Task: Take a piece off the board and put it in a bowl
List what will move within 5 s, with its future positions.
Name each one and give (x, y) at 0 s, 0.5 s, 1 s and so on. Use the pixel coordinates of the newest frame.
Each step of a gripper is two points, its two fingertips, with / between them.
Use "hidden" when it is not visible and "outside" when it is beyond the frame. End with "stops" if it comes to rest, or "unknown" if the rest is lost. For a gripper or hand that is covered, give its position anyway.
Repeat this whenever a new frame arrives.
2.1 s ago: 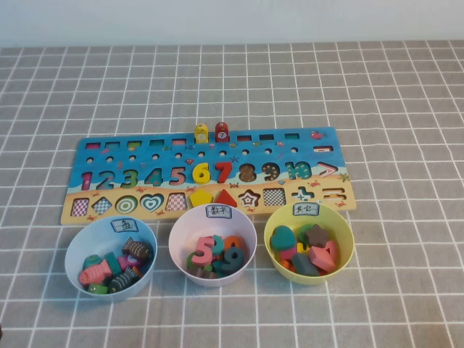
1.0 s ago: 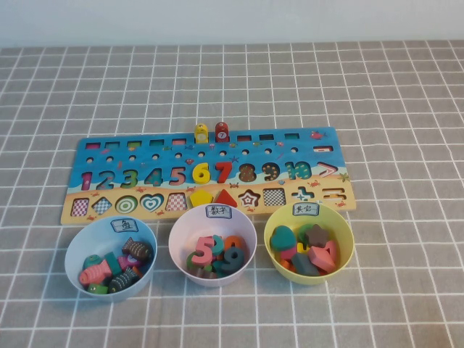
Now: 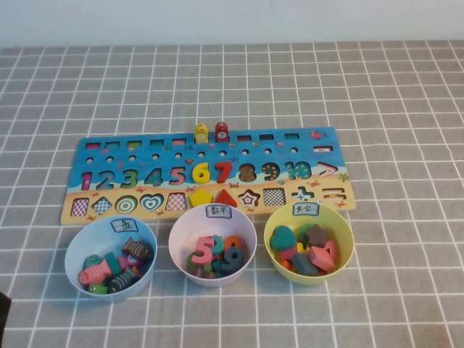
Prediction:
robot's left gripper: (3, 300)/(3, 300) (32, 260)/(32, 260) (77, 194)/(77, 194) (159, 153)/(159, 153) (202, 119)/(202, 119) (202, 124)/(216, 126) (194, 118)/(218, 117) (192, 121)/(215, 119) (194, 126)/(216, 125) (195, 127)/(217, 125) (195, 131)/(218, 130)

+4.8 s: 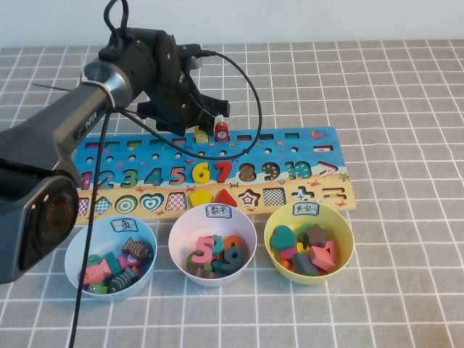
yellow wooden fish: (201, 133) (201, 133) (201, 133) (201, 133) (201, 133) (201, 133) (201, 133) (201, 133) (200, 128) (180, 144) (133, 191)
robot's left gripper: (195, 130)/(217, 128) (196, 132)/(217, 131) (201, 132)/(215, 131) (202, 129)/(215, 128) (202, 126)/(214, 126) (200, 122)/(219, 122) (201, 127)/(219, 126) (202, 130)/(219, 130) (205, 130)/(216, 130) (202, 113)/(214, 113) (157, 116)/(172, 118)

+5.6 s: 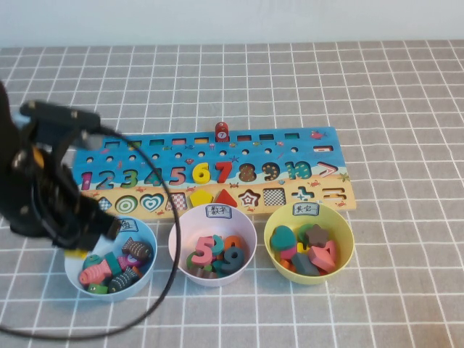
yellow wooden fish: (75, 248) hidden hidden hidden hidden hidden (111, 268) stops
robot's left gripper: (83, 235)/(100, 239) (100, 248)/(115, 254) (108, 253)/(122, 260) (116, 254)/(130, 260) (114, 257)/(131, 264) (104, 234)/(133, 244) (55, 218)/(56, 219) (6, 258)/(7, 258) (40, 293)/(41, 293) (50, 311)/(51, 312) outside

